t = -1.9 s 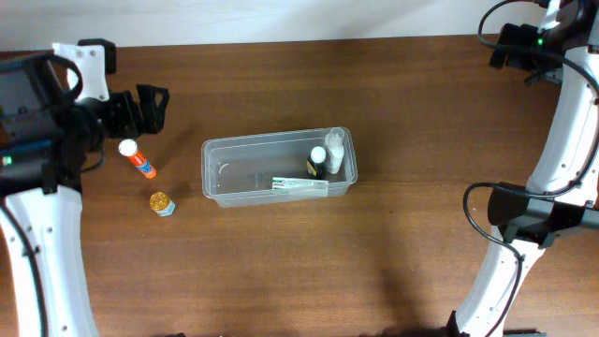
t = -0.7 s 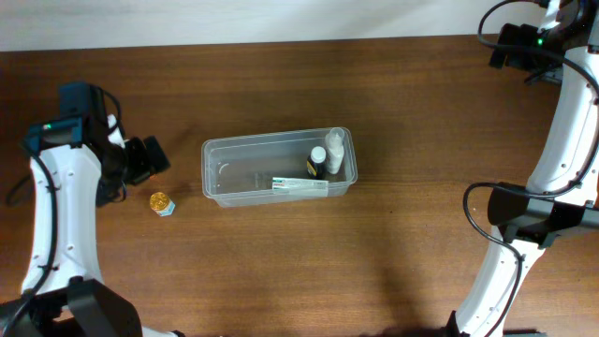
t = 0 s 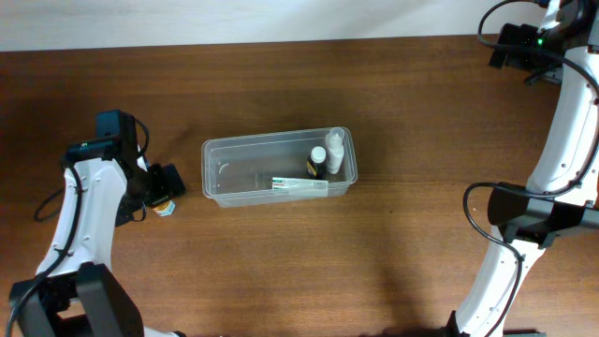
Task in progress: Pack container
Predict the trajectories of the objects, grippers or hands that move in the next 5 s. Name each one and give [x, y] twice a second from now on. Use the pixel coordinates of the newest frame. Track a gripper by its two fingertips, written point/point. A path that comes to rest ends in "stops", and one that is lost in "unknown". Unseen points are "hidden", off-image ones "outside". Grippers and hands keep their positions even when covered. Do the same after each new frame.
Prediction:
small jar with gold lid: [162, 204] [162, 204] [162, 204] [162, 204] [162, 204] [164, 204] [169, 201] [171, 200] stops
robot's left gripper: [137, 217]/[179, 195] [138, 213]/[182, 198] [154, 204]/[198, 201] [150, 205]/[195, 203] [144, 207]/[188, 200] [153, 205]/[187, 198] [161, 209]/[183, 204] [164, 207]/[182, 203] [162, 201]/[185, 196] stops

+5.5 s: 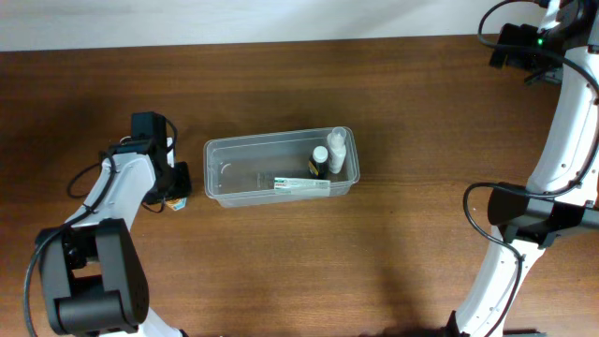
small jar with gold lid: [174, 198] [179, 182] [184, 166] [206, 158] [228, 150] [248, 150] [261, 161] stops
robot's left gripper: [167, 197]/[184, 193] [166, 181]/[183, 177] [176, 159]/[194, 157] [193, 132]/[211, 132] [220, 129]/[239, 130] [246, 142]/[263, 145] [257, 153]/[273, 156] [254, 158]/[276, 163] [255, 148]/[280, 153] [207, 130]/[242, 132] [141, 133]/[182, 125]

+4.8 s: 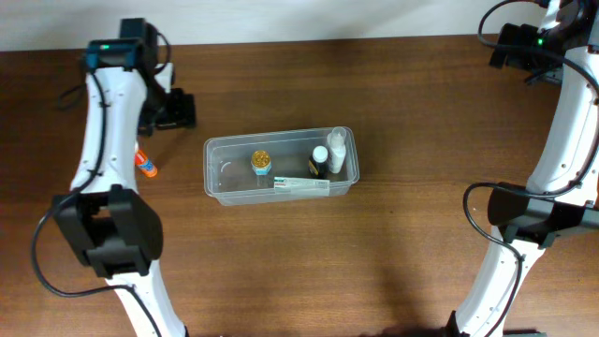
orange tube with white cap: [138, 158] [138, 158] [138, 158] [140, 158] [143, 158] [139, 152] [149, 141] [192, 129] [215, 128] [226, 134] [235, 141]
robot's left gripper: [153, 132]/[192, 127] [119, 137]/[165, 125] [115, 139]/[157, 128] [129, 151]/[159, 143] [138, 149]/[151, 145] [136, 148]/[149, 145] [134, 126]/[148, 122] [190, 104]/[204, 104] [218, 106]/[232, 108] [220, 109]/[234, 112] [233, 122]/[245, 125]

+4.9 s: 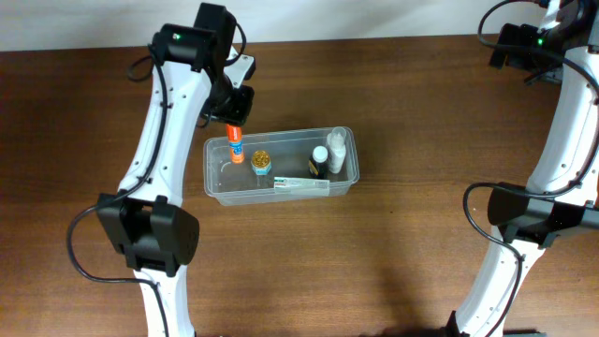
orange tube with white cap: [234, 139] [239, 148] [240, 151] [240, 148] [239, 153] [239, 148] [237, 144] [230, 136] [228, 131] [247, 144] [238, 142]
robot's left gripper: [232, 119]/[244, 122] [237, 129]/[249, 132] [238, 127]/[250, 130] [239, 122]/[250, 125] [239, 129]/[250, 132] [240, 125]/[251, 128] [238, 119]/[249, 122] [229, 111]/[241, 115] [225, 99]/[238, 104] [248, 127]/[260, 133] [237, 116]/[249, 120]

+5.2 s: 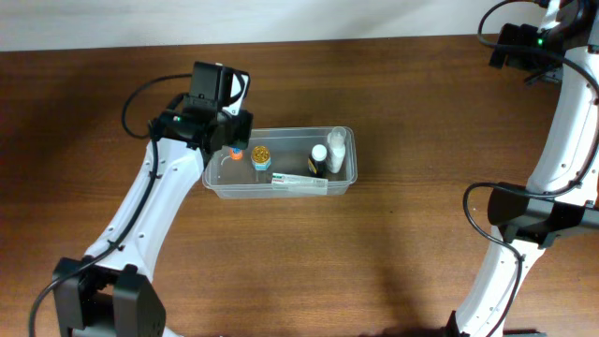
orange tube with white cap: [235, 141] [235, 148] [236, 154] stops
robot's left gripper: [229, 121]/[241, 124] [231, 134]/[243, 136] [232, 140]/[244, 143] [217, 137]/[259, 144] [211, 120]/[257, 128] [149, 109]/[213, 115] [124, 151]/[192, 156] [120, 184]/[184, 185] [138, 201]/[194, 199] [150, 216]/[202, 215] [150, 219]/[200, 216]

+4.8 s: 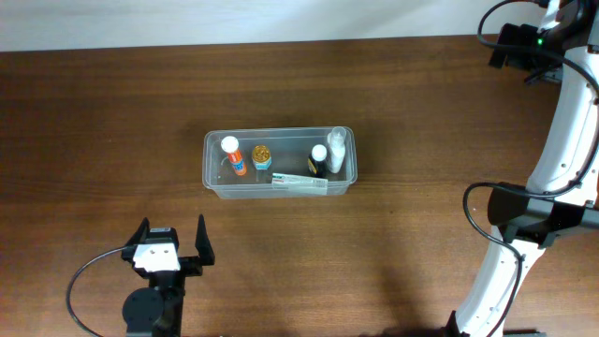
robot's right gripper: [494, 59]/[544, 75] [494, 59]/[544, 75] [494, 59]/[544, 74] [389, 65]/[440, 64] [360, 48]/[415, 38] outside [408, 61]/[473, 47] [418, 169]/[475, 153] [401, 206]/[451, 189] [395, 216]/[441, 200] [395, 216]/[441, 200]

